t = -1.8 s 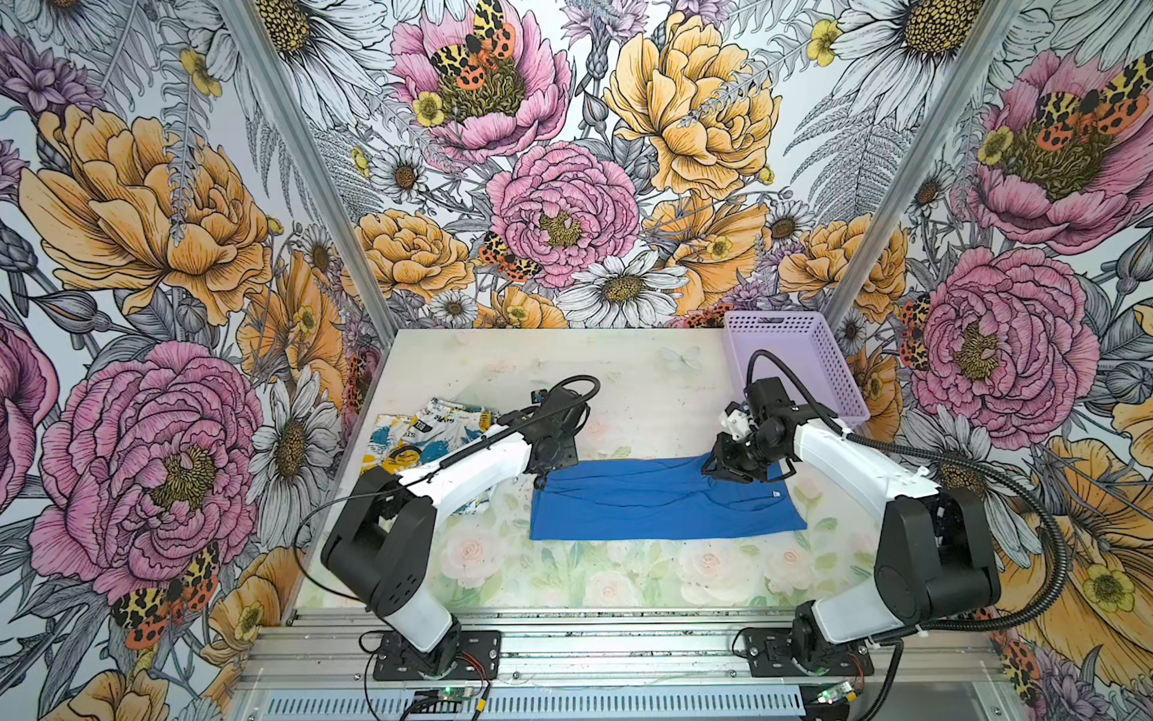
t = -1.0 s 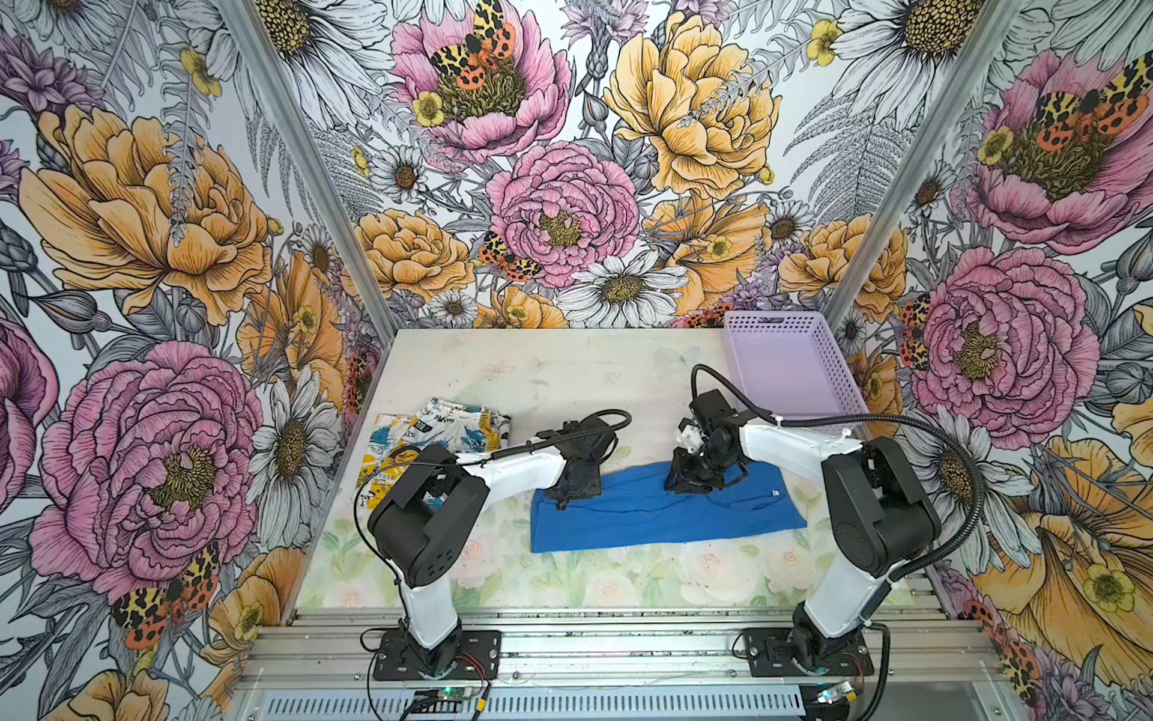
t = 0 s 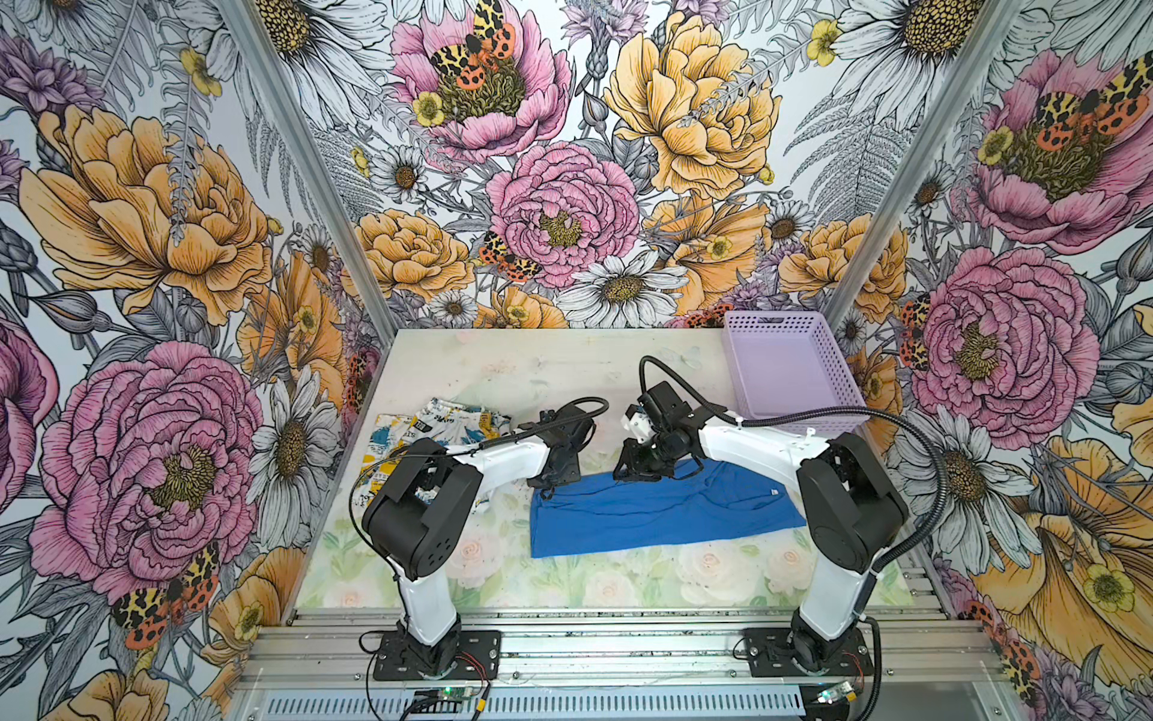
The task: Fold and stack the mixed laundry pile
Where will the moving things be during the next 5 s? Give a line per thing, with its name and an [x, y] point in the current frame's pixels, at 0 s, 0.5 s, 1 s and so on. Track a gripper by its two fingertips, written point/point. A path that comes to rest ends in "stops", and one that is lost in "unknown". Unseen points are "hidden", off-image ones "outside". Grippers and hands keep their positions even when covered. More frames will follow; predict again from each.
blue garment: [665, 505] [665, 505] [665, 505] [665, 505] [665, 508] [665, 508] [659, 505] [645, 496] stops
robot's left gripper: [553, 475]/[558, 474] [553, 464]/[557, 464] [545, 473]/[550, 472] [556, 492]/[560, 491] [550, 511]/[553, 511] [573, 477]/[578, 476] [577, 495]/[580, 495] [556, 472]/[558, 472] stops
robot's right gripper: [615, 476]/[623, 477] [599, 493]/[607, 493] [607, 506]/[616, 507] [615, 494]/[623, 496] [625, 494]/[633, 496] [697, 460]/[707, 464] [732, 456]/[744, 461] [732, 450]/[747, 456] [721, 431]/[742, 441] [735, 444]/[735, 444] [744, 459]/[744, 459]

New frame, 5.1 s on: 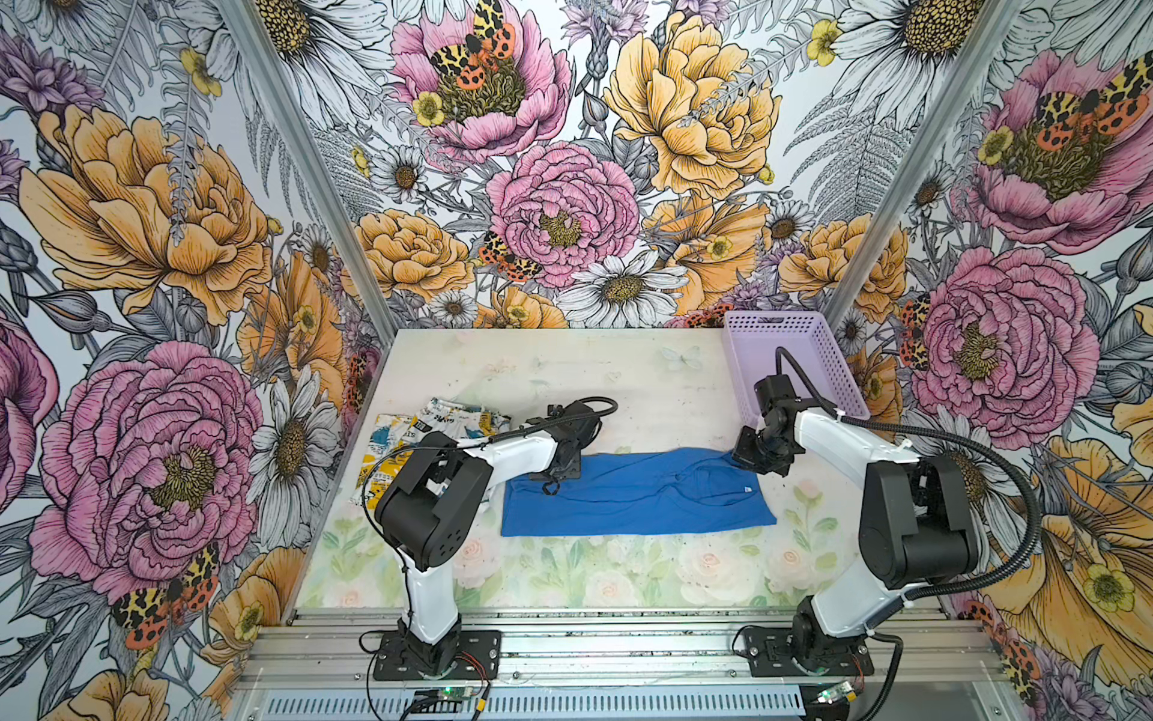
robot's left gripper: [551, 470]/[553, 470] [551, 470]/[553, 470] [551, 470]/[552, 470] [551, 470]/[552, 470] [550, 471]/[551, 471] [537, 471]/[553, 471] [502, 498]/[532, 493] [505, 502]/[535, 495] [512, 508]/[534, 503] [527, 503]/[531, 502] [513, 503]/[514, 503]
robot's right gripper: [744, 467]/[744, 467] [742, 479]/[747, 481] [737, 442]/[747, 446] [736, 466]/[741, 467] [742, 474]/[749, 476] [740, 453]/[749, 455] [740, 452]/[749, 454] [739, 449]/[751, 452] [740, 442]/[753, 445] [741, 440]/[755, 443] [732, 443]/[745, 447]

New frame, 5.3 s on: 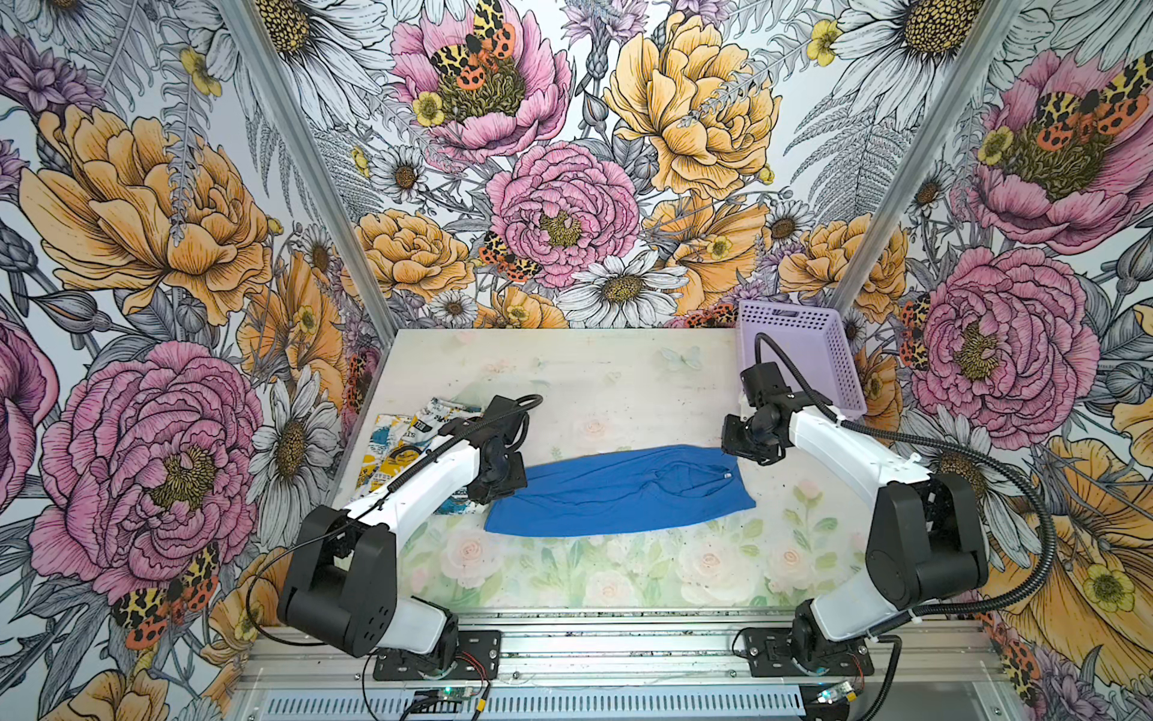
blue garment: [625, 492] [634, 492] [654, 492] stops
robot's left gripper: [506, 491]/[507, 491] [549, 480]/[551, 480] [613, 487]/[614, 487] [637, 478]/[638, 478] [644, 479]/[656, 479] [604, 462]/[638, 458] [510, 495]/[545, 484] [493, 511]/[528, 496] [498, 513]/[533, 498] [517, 514]/[551, 502] [531, 517]/[566, 506]
robot's right gripper: [723, 448]/[736, 451] [719, 453]/[733, 457] [729, 459]/[743, 463] [738, 461]/[752, 466] [742, 468]/[756, 473] [700, 480]/[716, 484] [601, 486]/[619, 485] [613, 473]/[631, 474] [655, 443]/[674, 444] [631, 464]/[646, 466] [643, 454]/[657, 456]

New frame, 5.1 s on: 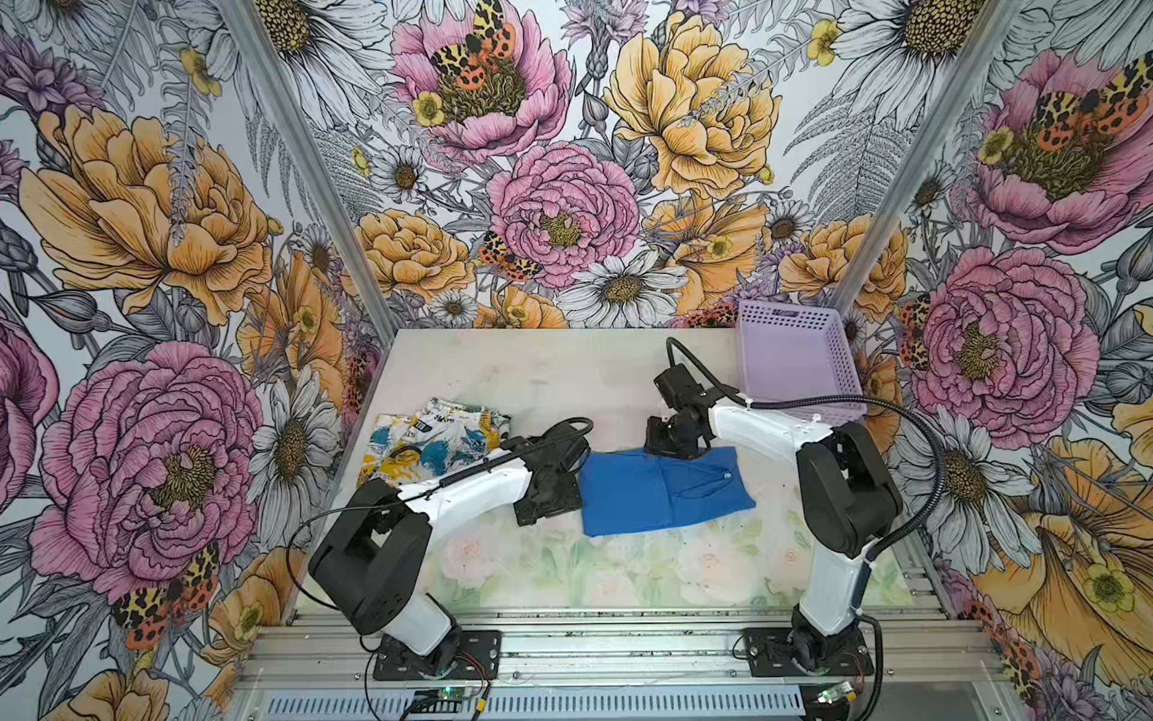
blue garment: [661, 490] [661, 490] [661, 490] [656, 488] [630, 490] [609, 494] [620, 494] [632, 492] [641, 488] stops
robot's left gripper: [536, 515]/[571, 504] [553, 503]/[589, 491] [577, 496]/[601, 489] [600, 492]/[601, 492] [563, 478]/[564, 477] [547, 479]/[548, 479] [593, 472]/[594, 472] [635, 470]/[636, 470] [659, 470]/[660, 469] [644, 453]/[673, 446] [633, 433]/[662, 436]
robot's right gripper: [645, 450]/[659, 453] [667, 488]/[683, 491] [675, 485]/[691, 489] [687, 482]/[703, 487] [686, 483]/[702, 488] [676, 481]/[692, 486] [686, 480]/[701, 486] [701, 483]/[716, 491] [709, 488]/[724, 496] [700, 496]/[716, 504] [678, 520]/[696, 529]

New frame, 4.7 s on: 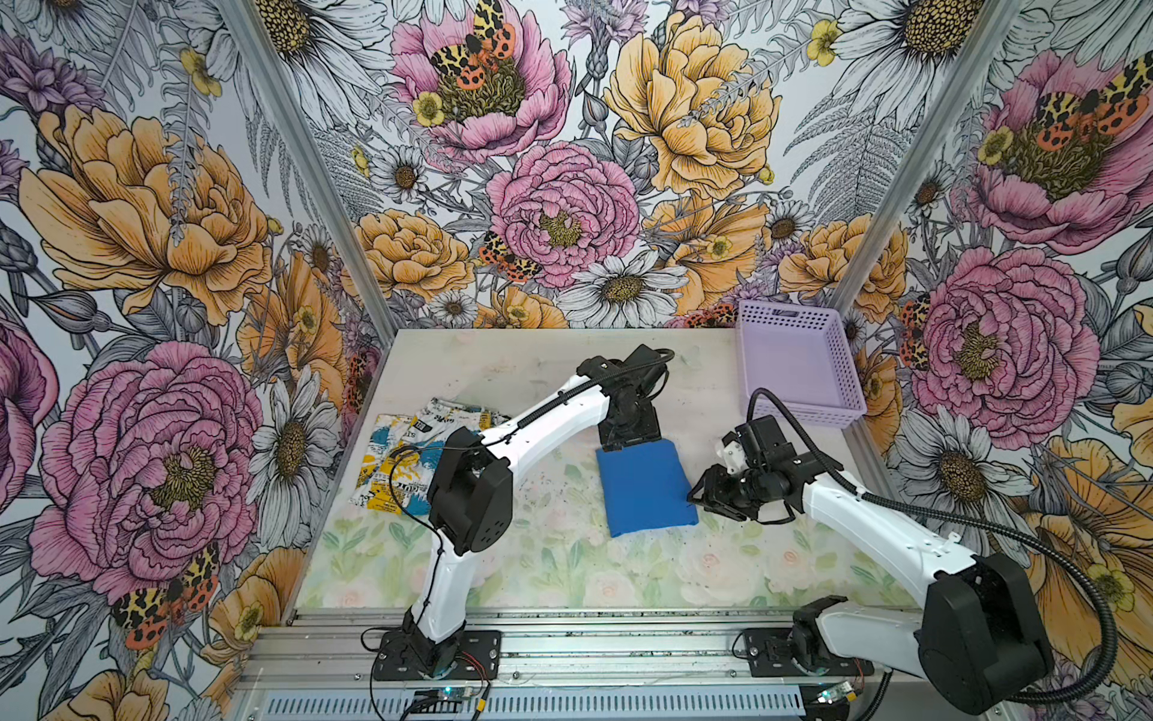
blue garment: [645, 487] [645, 487] [641, 487] [631, 488] [616, 494] stops
robot's left gripper: [625, 447]/[654, 441] [631, 433]/[661, 442] [608, 446]/[635, 454] [602, 457]/[618, 461] [568, 497]/[584, 496] [558, 489]/[588, 482] [568, 506]/[593, 501] [570, 507]/[594, 502] [572, 504]/[590, 501] [579, 500]/[588, 499] [580, 497]/[581, 496]
robot's right gripper: [689, 498]/[704, 506] [677, 534]/[699, 546] [656, 527]/[678, 542] [654, 504]/[671, 516] [640, 476]/[658, 485] [644, 483]/[666, 489] [636, 499]/[659, 501] [643, 492]/[666, 495] [637, 492]/[658, 494] [638, 487]/[650, 488] [639, 489]/[640, 490]

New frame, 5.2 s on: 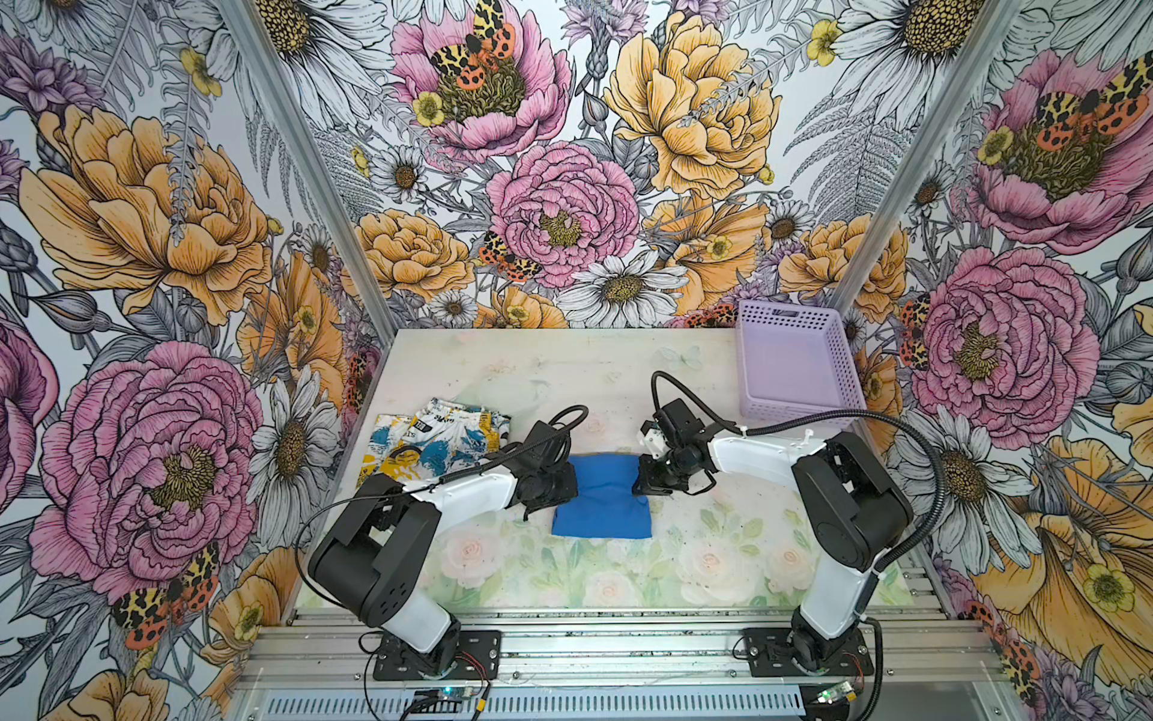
blue garment: [602, 496] [584, 490] [573, 479] [552, 460] [516, 448] [477, 438] [458, 449] [440, 460] stops
robot's left gripper: [571, 492]/[572, 492] [554, 481]/[555, 481] [544, 470]/[545, 470] [523, 454]/[524, 454] [482, 432]/[483, 432] [441, 426]/[443, 426] [407, 441]/[408, 440] [400, 451]/[402, 450] [354, 457]/[395, 441] [394, 440]/[444, 425] [454, 442]/[502, 439]
robot's right gripper: [634, 492]/[634, 492] [617, 483]/[617, 483] [607, 471]/[608, 471] [587, 450]/[588, 450] [556, 437]/[556, 438] [518, 432]/[519, 433] [483, 444]/[484, 444] [473, 450]/[474, 450] [484, 453]/[498, 456] [575, 425]/[596, 429] [662, 438]/[699, 437]

